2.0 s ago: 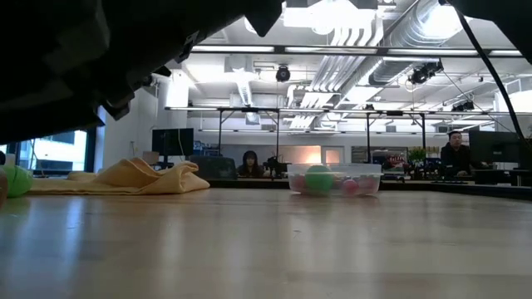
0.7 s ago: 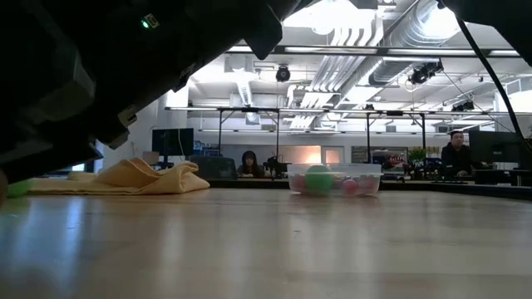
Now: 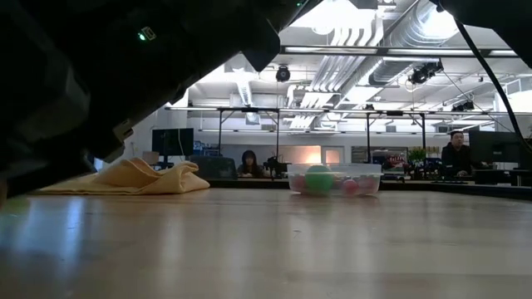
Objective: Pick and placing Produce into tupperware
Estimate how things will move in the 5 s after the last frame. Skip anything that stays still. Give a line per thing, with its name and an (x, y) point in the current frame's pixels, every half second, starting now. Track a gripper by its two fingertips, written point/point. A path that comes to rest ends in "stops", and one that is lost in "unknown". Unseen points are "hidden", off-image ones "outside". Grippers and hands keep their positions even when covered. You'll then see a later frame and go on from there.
brown potato: (0, 188) (0, 188) (0, 188) (21, 173) (56, 148) (106, 114) (161, 94) (201, 105) (234, 114) (266, 102) (284, 106)
robot's right gripper: outside outside outside outside outside/(43, 170) (95, 124)/(113, 130) (163, 94)/(169, 103) (200, 109)/(203, 118) (227, 112)/(230, 121) (263, 106)/(267, 115) (282, 102)/(288, 110)

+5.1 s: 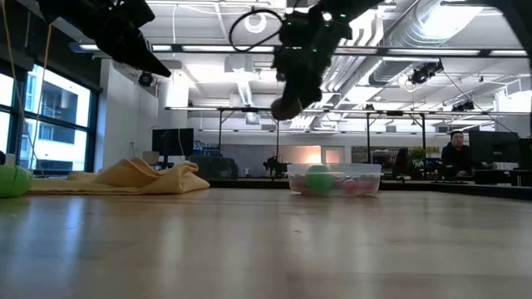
brown potato: (287, 108) (324, 143) (340, 160) (341, 164) (343, 169) stops
robot's left gripper: (169, 76)/(169, 76) (169, 76)/(169, 76) (169, 76)/(169, 76) (169, 76)/(169, 76) (169, 76)/(169, 76) (169, 76)/(169, 76) (169, 76)/(169, 76) (169, 75)/(169, 75) (169, 75)/(169, 75) (169, 77)/(169, 77) (158, 88)/(158, 88)
robot's right gripper: (281, 108)/(287, 116) (326, 143)/(333, 149) (340, 173)/(346, 178) (335, 171)/(341, 175) (323, 130)/(330, 137) (347, 107)/(347, 114) (370, 120)/(369, 124) (392, 97)/(391, 99) stops

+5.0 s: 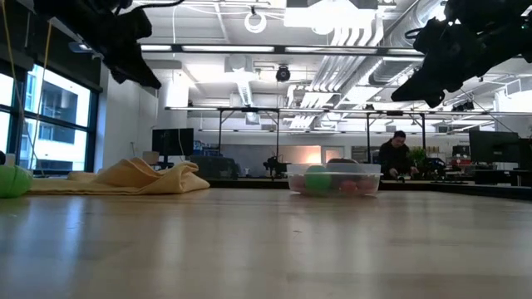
robot's left gripper: (158, 88)/(158, 88) (125, 72)/(125, 72) (93, 76)/(93, 76) (110, 75)/(110, 75) (87, 71)/(87, 71) (74, 76)/(71, 68) (38, 111)/(35, 103) (31, 132)/(31, 126) (18, 139)/(12, 140) (11, 145)/(4, 149) (14, 146)/(10, 152)

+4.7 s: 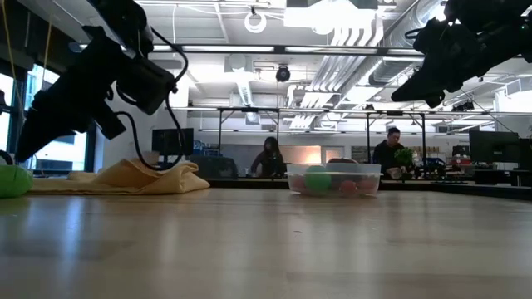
green toy cabbage: (9, 181) (9, 181) (9, 181) (9, 181) (11, 181) (13, 181) (13, 181) (36, 181) (56, 182) (64, 184) (66, 184)
robot's left gripper: (22, 152)/(18, 157) (16, 148)/(14, 153) outside outside outside (2, 157)/(1, 159) (3, 160)/(3, 160) (18, 167)/(18, 167) (58, 186)/(58, 186) (83, 186)/(83, 186) (98, 117)/(98, 117)

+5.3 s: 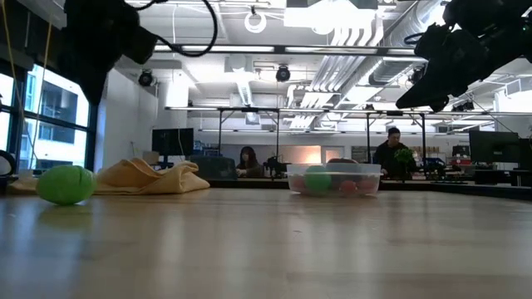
robot's left gripper: (96, 104)/(96, 104) (112, 100)/(112, 100) (108, 100)/(108, 100) (107, 100)/(107, 100) (100, 101)/(100, 101) (75, 104)/(75, 104) (58, 127)/(58, 127) (64, 132)/(75, 131) (47, 148)/(93, 148) (30, 155)/(101, 159) (42, 173)/(110, 178)

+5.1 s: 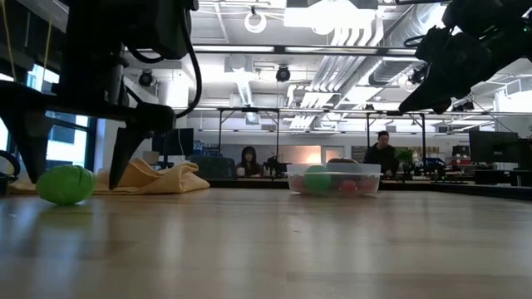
green toy cabbage: (66, 184) (66, 184) (66, 184) (80, 183) (98, 182) (116, 181) (135, 179) (170, 174) (254, 134) (287, 129) (313, 135)
robot's left gripper: (42, 178)/(110, 184) (28, 179)/(103, 186) (26, 180)/(96, 188) (39, 182)/(89, 187) (69, 182)/(112, 184) (109, 176)/(134, 181) (141, 172)/(136, 183) (178, 167)/(168, 178) (253, 129)/(258, 135) (300, 81)/(306, 82) (311, 134)/(315, 135)

